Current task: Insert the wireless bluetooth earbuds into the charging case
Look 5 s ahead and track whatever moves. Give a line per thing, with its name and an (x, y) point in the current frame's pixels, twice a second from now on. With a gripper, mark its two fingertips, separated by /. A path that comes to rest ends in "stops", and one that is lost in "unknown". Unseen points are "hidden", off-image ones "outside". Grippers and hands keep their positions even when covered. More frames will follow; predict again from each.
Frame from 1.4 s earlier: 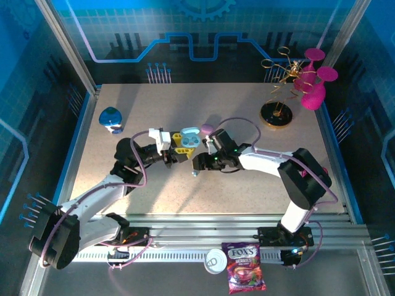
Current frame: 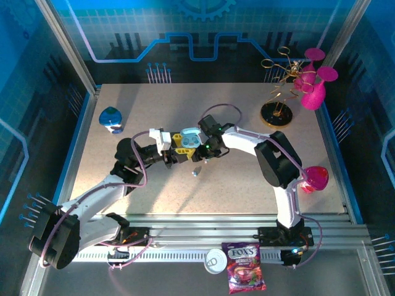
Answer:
robot's right gripper: (194, 159)/(204, 157) (193, 163)/(202, 159) (192, 171)/(201, 166) (202, 171)/(214, 168) (200, 171)/(210, 169) (200, 170)/(208, 168) (199, 166)/(206, 164) (199, 163)/(204, 160) (203, 168)/(206, 166) stops

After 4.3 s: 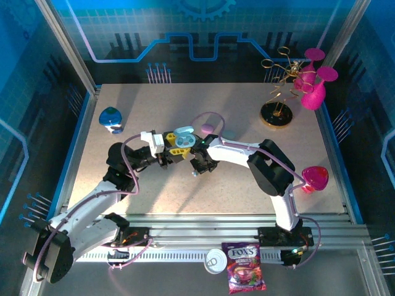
light blue charging case: (185, 138) (185, 138) (186, 136) (188, 134) (188, 134) (188, 134) (192, 134) (197, 134) (203, 134) (204, 132) (205, 132)
light blue earbud: hidden hidden hidden (220, 156) (218, 154) (216, 150) (212, 145) (208, 140) (204, 135) (202, 136) hidden
robot's left gripper: (187, 137)/(190, 146) (187, 137)/(190, 146) (187, 137)/(190, 146) (189, 136)/(192, 144) (190, 135)/(193, 143) (191, 135)/(193, 143) (190, 135)/(193, 143) (198, 135)/(201, 143) (205, 137)/(209, 144) (205, 132)/(210, 139) (206, 134)/(210, 140)
robot's right gripper: (203, 168)/(207, 166) (202, 167)/(206, 164) (203, 166)/(205, 165) (216, 155)/(219, 155) (218, 150)/(219, 151) (216, 146)/(216, 147) (219, 143)/(219, 144) (220, 137)/(221, 138) (205, 129)/(206, 129) (202, 132)/(203, 132) (201, 134)/(203, 134)

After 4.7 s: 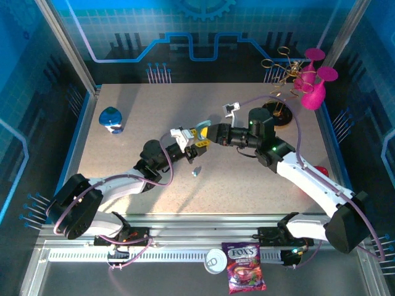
light blue charging case: (204, 131) (205, 132) (206, 133) (207, 134) (208, 135) (208, 136) (208, 136) (202, 130) (190, 121) (186, 123) (186, 125)
light blue earbud: (202, 136) hidden hidden hidden hidden hidden hidden hidden (187, 127) (185, 128) (185, 129)
robot's left gripper: (205, 132)/(210, 139) (206, 134)/(210, 140) (207, 135)/(212, 141) (209, 135)/(213, 142) (209, 136)/(213, 143) (209, 138)/(213, 144) (209, 137)/(213, 144) (201, 128)/(206, 134) (191, 123)/(196, 130) (188, 124)/(193, 131) (188, 126)/(193, 133)
robot's right gripper: (202, 132)/(203, 132) (201, 134)/(203, 134) (202, 131)/(204, 131) (202, 132)/(204, 132) (204, 136)/(206, 135) (204, 138)/(207, 137) (204, 137)/(210, 136) (213, 139)/(224, 136) (214, 158)/(224, 158) (187, 178)/(196, 177) (184, 179)/(194, 178)

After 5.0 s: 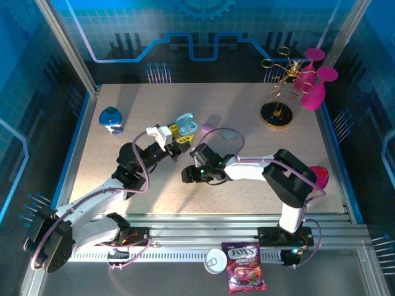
light blue charging case: (186, 125) (186, 125) (186, 125) (180, 126) (177, 126) (178, 126) (179, 126) (180, 126) (185, 130) (191, 134) (195, 139)
light blue earbud: (185, 129) (185, 130) (185, 130) (179, 131) (175, 132) (176, 132) (177, 132) (178, 131) hidden hidden hidden
robot's left gripper: (188, 126)/(193, 133) (188, 126)/(193, 133) (188, 126)/(193, 133) (181, 126)/(187, 133) (178, 128)/(184, 135) (178, 128)/(184, 135) (178, 128)/(184, 135) (179, 128)/(185, 135) (184, 128)/(189, 135) (190, 132)/(195, 139) (196, 139)/(200, 146)
robot's right gripper: (184, 178)/(194, 177) (187, 169)/(197, 169) (191, 166)/(201, 165) (191, 162)/(198, 159) (191, 167)/(196, 163) (192, 169)/(195, 165) (194, 169)/(196, 166) (196, 169)/(198, 167) (212, 159)/(214, 158) (206, 152)/(208, 151) (200, 150)/(202, 149)

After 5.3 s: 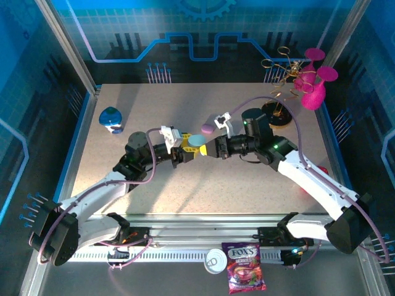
robot's right gripper: (202, 149)/(203, 148) (204, 147)/(206, 146) (207, 138)/(209, 137) (209, 134)/(210, 134) (209, 139)/(211, 138) (206, 140)/(207, 140) (207, 140)/(209, 139) (207, 141)/(211, 139) (209, 136)/(219, 131) (205, 131)/(217, 129) (207, 138)/(216, 138)

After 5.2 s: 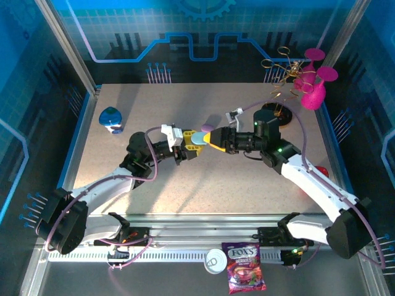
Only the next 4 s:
light blue charging case: (199, 139) (198, 137) (205, 139) (213, 146) (219, 155) (223, 162) stops
robot's left gripper: (201, 137)/(204, 145) (200, 135)/(203, 143) (194, 133)/(202, 157) (193, 150)/(203, 171) (193, 151)/(202, 171) (166, 133)/(185, 146) (134, 139)/(155, 143) (129, 137)/(149, 138) (129, 137)/(150, 138)
robot's right gripper: (205, 139)/(210, 143) (203, 138)/(203, 140) (209, 139)/(210, 141) (219, 156)/(221, 157) (221, 162)/(228, 164) (233, 146)/(252, 146) (261, 142)/(283, 142) (257, 140)/(277, 138) (258, 137)/(279, 136)

